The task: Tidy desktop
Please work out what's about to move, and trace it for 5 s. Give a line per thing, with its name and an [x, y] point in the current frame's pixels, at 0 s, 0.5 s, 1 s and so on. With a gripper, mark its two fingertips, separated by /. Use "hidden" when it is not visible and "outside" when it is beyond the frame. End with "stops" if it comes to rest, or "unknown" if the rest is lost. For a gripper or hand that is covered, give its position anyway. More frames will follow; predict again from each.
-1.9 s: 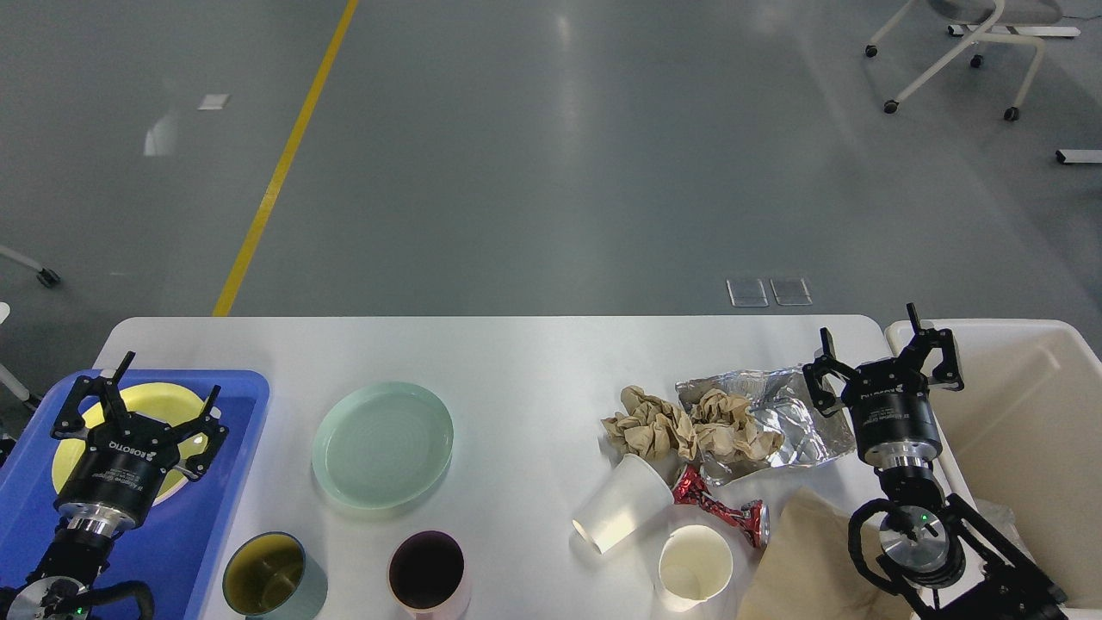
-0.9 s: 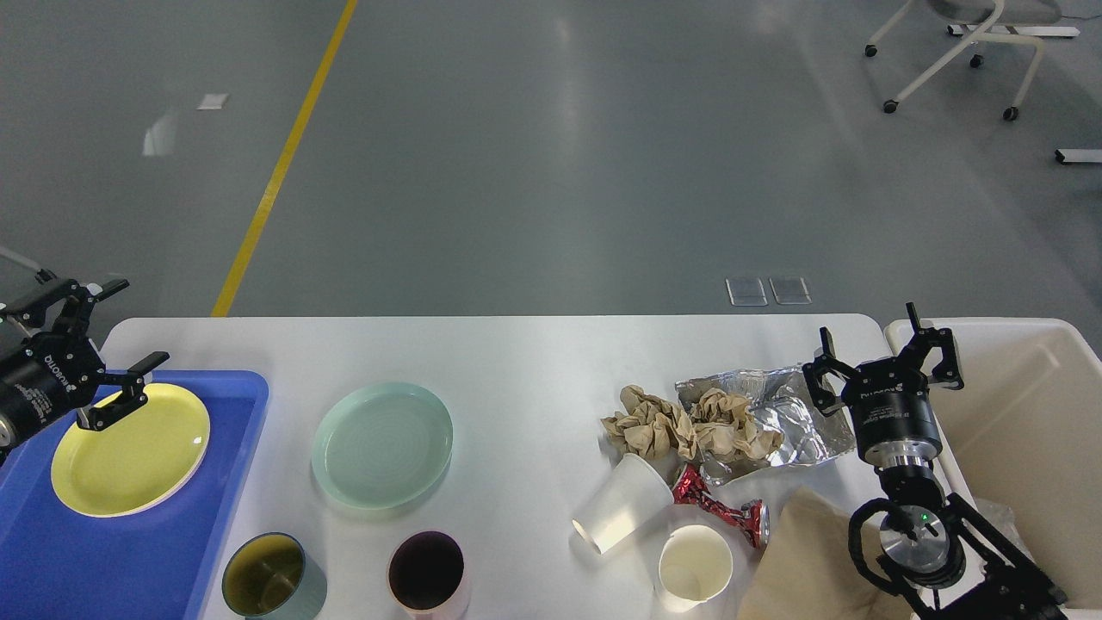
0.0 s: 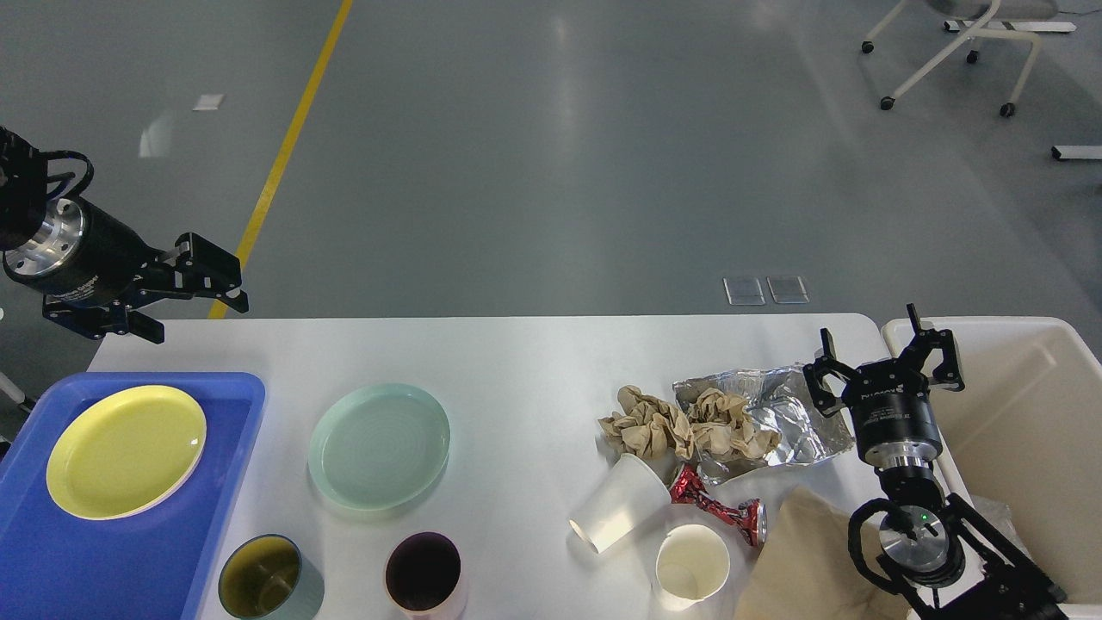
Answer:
pink mug: [429, 580] [429, 580] [429, 580] [429, 580] [429, 580] [429, 580] [429, 580] [420, 580] [410, 562] [352, 478] [251, 442]
robot's left gripper: [238, 323]/[156, 345] [340, 383]/[242, 384] [342, 375]/[231, 386] [352, 422]/[248, 430] [366, 509]/[283, 499] [423, 536]/[354, 521] [412, 566]/[373, 551] [386, 563]/[385, 563] [375, 547]/[375, 547] [316, 455]/[316, 455] [209, 432]/[209, 432]

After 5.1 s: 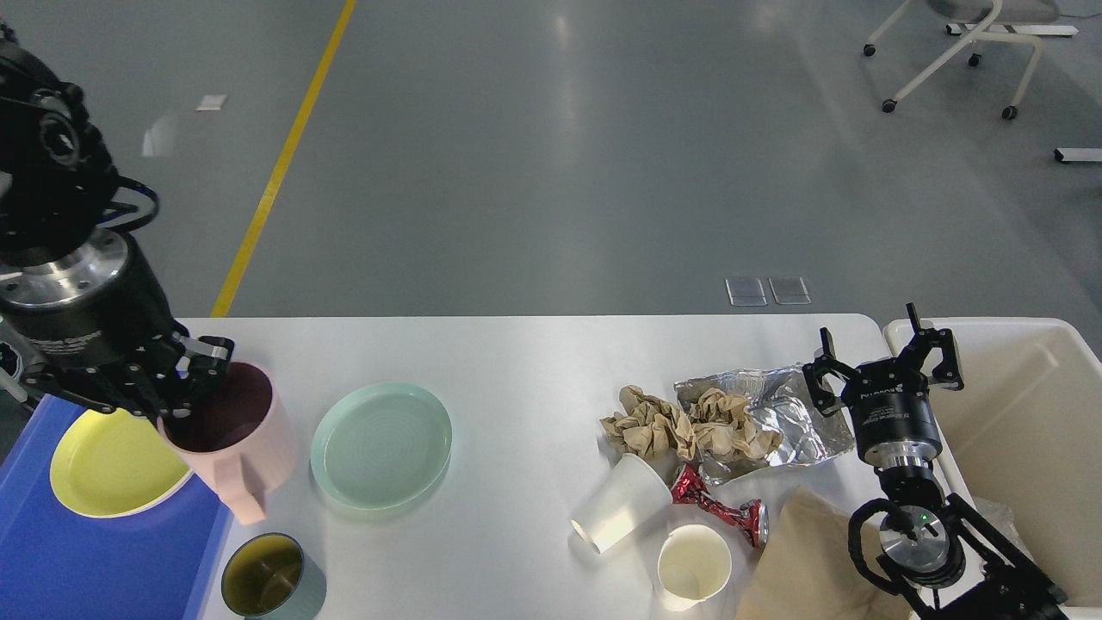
pink mug: [231, 437] [20, 500] [8, 575] [3, 585] stops
robot's left gripper: [167, 425]/[167, 425] outside outside outside outside outside outside [48, 369]/outside [247, 288]/[139, 291] [320, 289]/[210, 304] [302, 370]/[199, 383]

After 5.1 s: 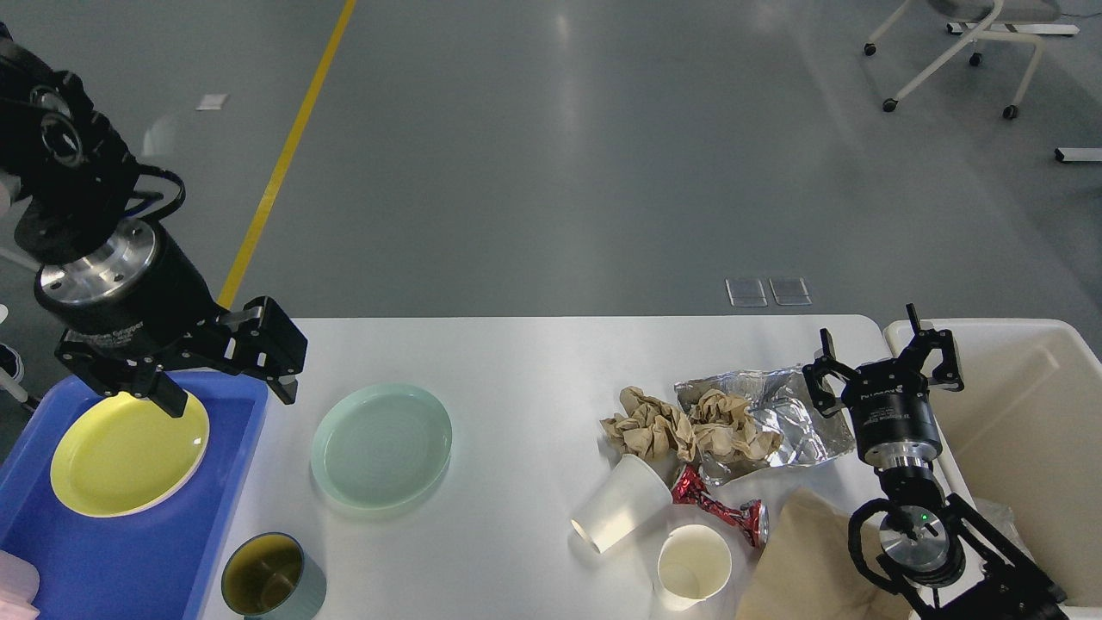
dark teal mug: [274, 580] [274, 580] [274, 580] [274, 580] [274, 580] [277, 577] [250, 550] [195, 461] [128, 456] [38, 518] [78, 568]
robot's left gripper: [283, 396]/[183, 407] [285, 540]/[206, 537] [271, 566]/[198, 558] [275, 567]/[229, 561] [257, 574]/[240, 572] [248, 573]/[244, 573] [217, 546]/[217, 546] [139, 413]/[139, 413] [76, 423]/[76, 423] outside [45, 575]/[44, 575]

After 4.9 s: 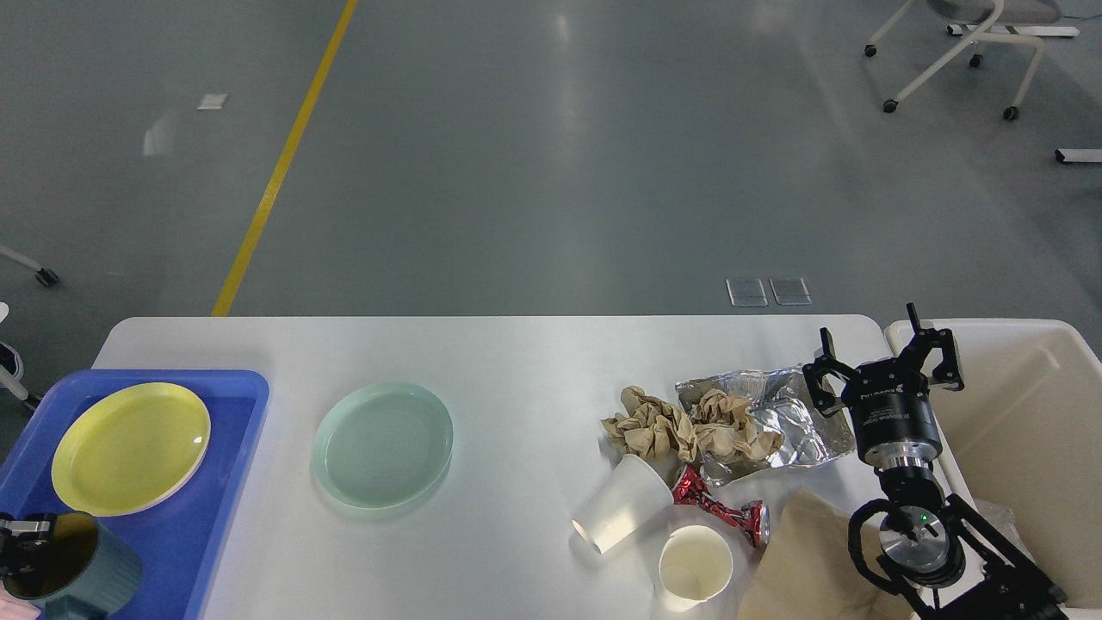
dark teal mug: [76, 568] [98, 562] [98, 573] [97, 581] stops
robot's left gripper: [36, 575]/[35, 575] [59, 566]/[56, 566] [96, 546]/[33, 561] [127, 550]/[44, 576] [71, 451]/outside [178, 306]/[72, 300] [266, 304]/[155, 314] [275, 285]/[166, 293] [325, 346]/[241, 358] [334, 421]/[266, 445] [346, 451]/[285, 478]

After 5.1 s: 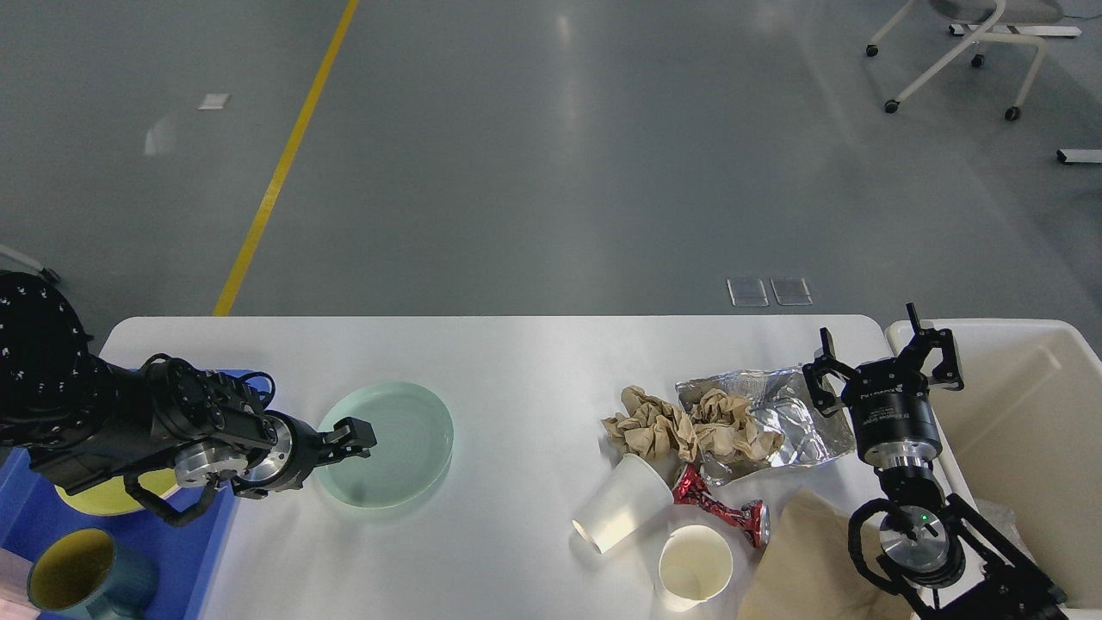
pale green plate: [382, 446] [382, 446] [382, 446] [382, 446] [382, 446] [382, 446] [383, 447] [389, 452] [393, 449] [366, 376] [302, 359]
robot's left gripper: [355, 451]/[299, 477] [345, 455]/[302, 489] [340, 461]/[299, 497] [334, 474]/[307, 497] [342, 485]/[322, 502] [338, 490]/[324, 502] [337, 496]/[327, 504] [334, 505]/[334, 505] [331, 495]/[331, 495] [288, 412]/[288, 412] [282, 360]/[282, 360]

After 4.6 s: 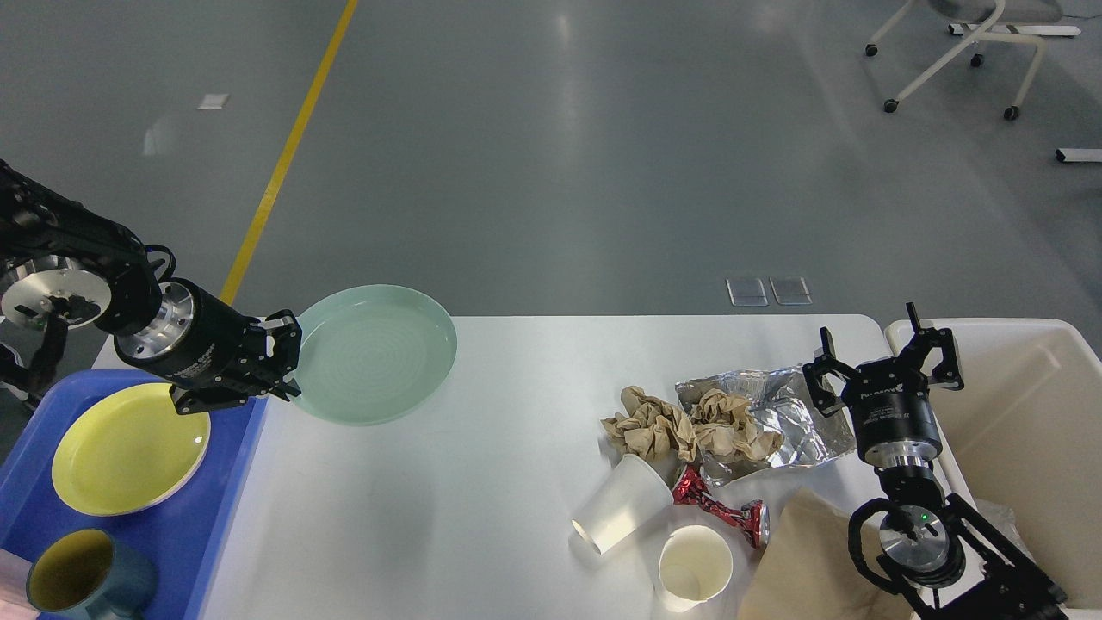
pale green plate: [370, 355] [281, 360] [193, 366] [129, 404] [91, 431] [104, 434] [119, 440] [131, 446] stops
robot's left gripper: [286, 395]/[286, 395] [268, 366]/[268, 366] [89, 395]/[89, 395] [27, 429]/[27, 429] [7, 476]/[7, 476] [28, 472]/[21, 477] [52, 448]/outside [81, 349]/[21, 401] [119, 225]/[125, 294] [146, 239]/[201, 293] [119, 270]/[194, 309]

